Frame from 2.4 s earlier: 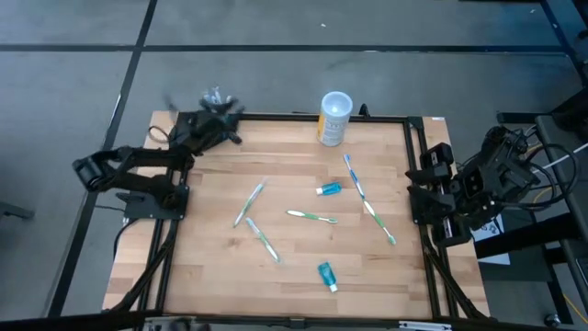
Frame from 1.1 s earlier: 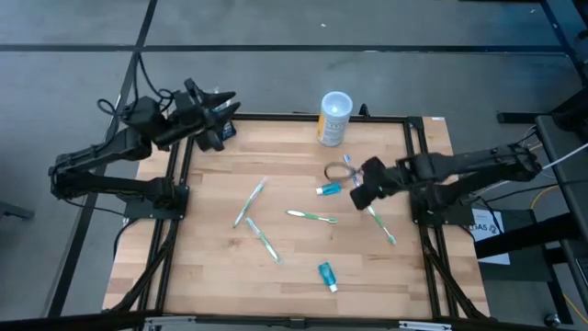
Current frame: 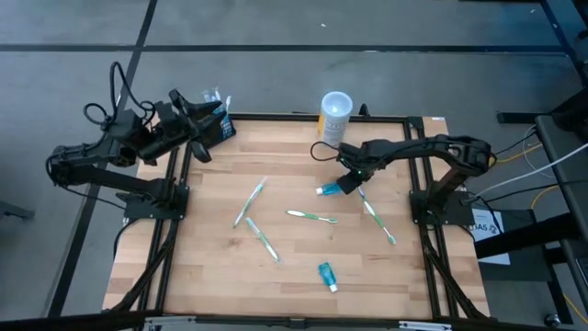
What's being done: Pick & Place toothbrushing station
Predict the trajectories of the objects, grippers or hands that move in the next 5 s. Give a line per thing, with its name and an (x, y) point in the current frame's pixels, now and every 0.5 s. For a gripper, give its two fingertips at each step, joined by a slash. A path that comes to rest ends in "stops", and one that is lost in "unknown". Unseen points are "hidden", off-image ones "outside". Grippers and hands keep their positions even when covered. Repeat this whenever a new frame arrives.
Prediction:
blue and white toothbrush: (354, 176) (344, 178) (332, 178) (320, 177) (315, 177) (315, 177) (315, 177) (313, 177) (308, 169) (302, 157) (296, 145)
robot's left gripper: (222, 102)/(226, 111) (220, 101)/(225, 109) (217, 114)/(222, 121) (220, 117)/(225, 124) (221, 119)/(226, 127) (221, 118)/(225, 125) (222, 117)/(226, 125) (222, 117)/(226, 124) (216, 110)/(220, 118) (218, 120)/(223, 128) (244, 126)/(249, 139)
robot's right gripper: (355, 184)/(359, 182) (349, 183)/(350, 183) (333, 165)/(333, 165) (325, 184)/(328, 181) (325, 183)/(328, 179) (325, 184)/(328, 179) (324, 182)/(327, 177) (323, 184)/(326, 179) (322, 183)/(324, 181) (306, 177)/(307, 175) (300, 158)/(301, 156)

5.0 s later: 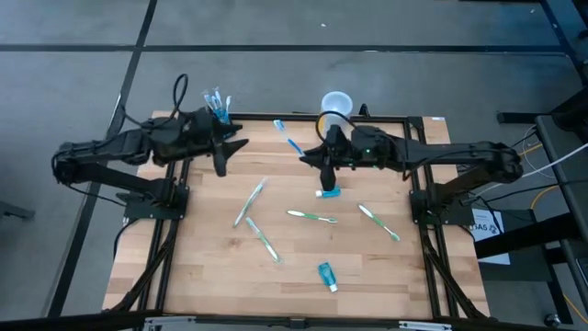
blue and white toothbrush: (296, 145) (293, 145) (292, 144) (291, 143) (291, 140) (288, 134) (248, 115) (241, 152) (242, 160) stops
robot's left gripper: (244, 126)/(249, 139) (273, 123)/(277, 138) (280, 125)/(281, 136) (279, 125)/(280, 129) (282, 128)/(282, 128) (278, 118)/(278, 118) (242, 97)/(242, 98) (220, 98)/(220, 98) (238, 141)/(241, 148) (255, 150)/(257, 161) (260, 152)/(261, 162)

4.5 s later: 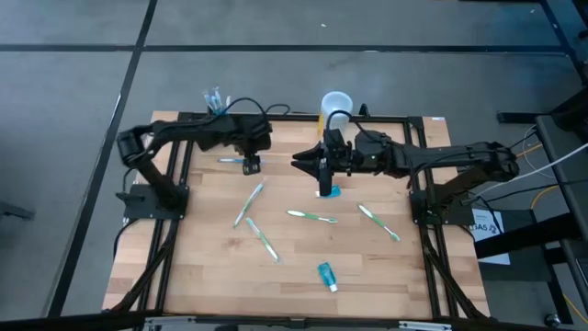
blue and white toothbrush: (242, 160) (242, 160) (242, 160) (242, 161) (243, 161) (234, 117) (223, 96) (215, 98) (214, 105) (215, 110) (217, 110)
robot's left gripper: (255, 150)/(257, 161) (260, 152)/(261, 162) (257, 157)/(258, 166) (260, 161)/(261, 168) (261, 163)/(261, 164) (260, 117)/(261, 118) (229, 77)/(230, 78) (212, 84)/(212, 84) (211, 95)/(211, 95) (217, 98)/(218, 99) (221, 103)/(221, 103)
robot's right gripper: (292, 163)/(293, 157) (307, 157)/(309, 151) (307, 160)/(309, 153) (307, 159)/(309, 152) (307, 159)/(309, 152) (307, 159)/(309, 152) (307, 158)/(309, 151) (314, 154)/(316, 149) stops

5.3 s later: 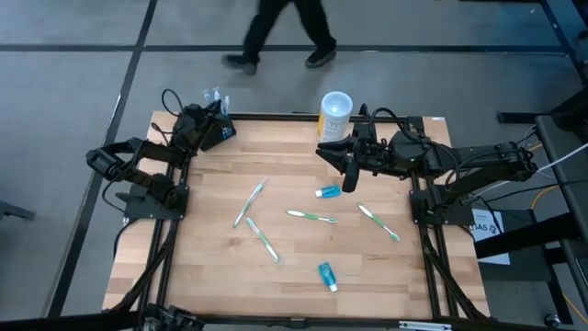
robot's left gripper: (219, 104)/(220, 104) (219, 101)/(225, 103) (219, 92)/(224, 96) (256, 115)/(256, 124) (239, 151)/(242, 157) (244, 149)/(247, 157) (234, 156)/(236, 164) (220, 159)/(224, 167) (220, 176)/(223, 184) (220, 182)/(224, 190) (220, 184)/(224, 191)
robot's right gripper: (316, 151)/(318, 146) (316, 153)/(317, 147) (316, 153)/(317, 147) (318, 169)/(319, 163) (345, 188)/(347, 184) (331, 211)/(333, 206) (313, 204)/(314, 199) (305, 176)/(306, 171) (327, 179)/(328, 174) (337, 196)/(337, 192) (330, 195)/(331, 190)

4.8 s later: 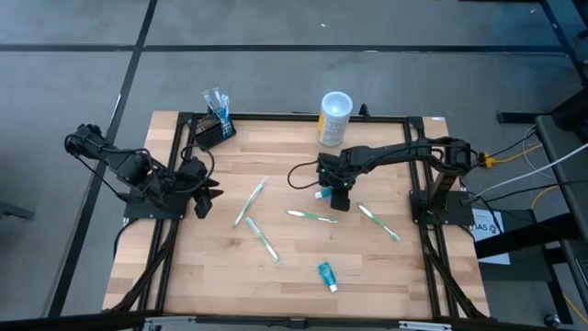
small teal toothpaste tube: (327, 192) (325, 189) (325, 189) (325, 189) (317, 191) (294, 175) (282, 172) (282, 172) (281, 172) (280, 170) (274, 163)
robot's left gripper: (220, 184)/(224, 192) (221, 183)/(225, 190) (223, 184)/(227, 191) (223, 185)/(227, 191) (224, 183)/(228, 190) (240, 169)/(243, 179) (270, 161)/(272, 176) (277, 160)/(279, 171) (278, 164)/(278, 169) (276, 161)/(277, 166) (264, 153)/(266, 158)
robot's right gripper: (336, 198)/(336, 193) (327, 190)/(327, 182) (336, 194)/(333, 181) (332, 195)/(331, 185) (325, 200)/(325, 197) (297, 182)/(297, 179) (285, 181)/(285, 177) (285, 181)/(284, 177) (285, 181)/(284, 177) (283, 180)/(283, 175) (278, 175)/(278, 167)

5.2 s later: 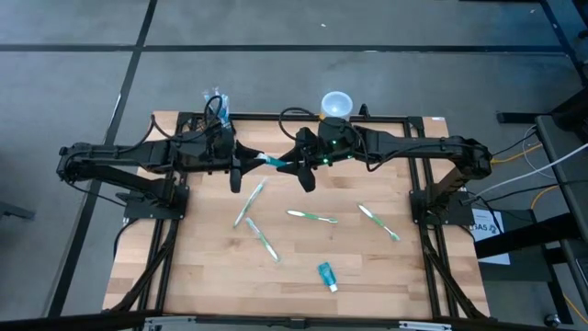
small teal toothpaste tube: (272, 161) (259, 152) (236, 132) (214, 117) hidden hidden hidden hidden hidden (218, 127) hidden
robot's left gripper: (264, 152)/(266, 157) (252, 142)/(255, 147) (226, 128)/(231, 131) (201, 116)/(206, 116) (185, 109)/(191, 109) (192, 108)/(198, 108) (196, 113)/(202, 113) (202, 117)/(208, 116) (201, 117)/(207, 116) (202, 115)/(216, 114) (200, 120)/(213, 119)
robot's right gripper: (277, 174)/(278, 166) (274, 171)/(275, 162) (273, 168)/(274, 160) (272, 165)/(273, 157) (278, 158)/(279, 150) (282, 157)/(282, 148) (283, 162)/(283, 153) (291, 157)/(291, 148) stops

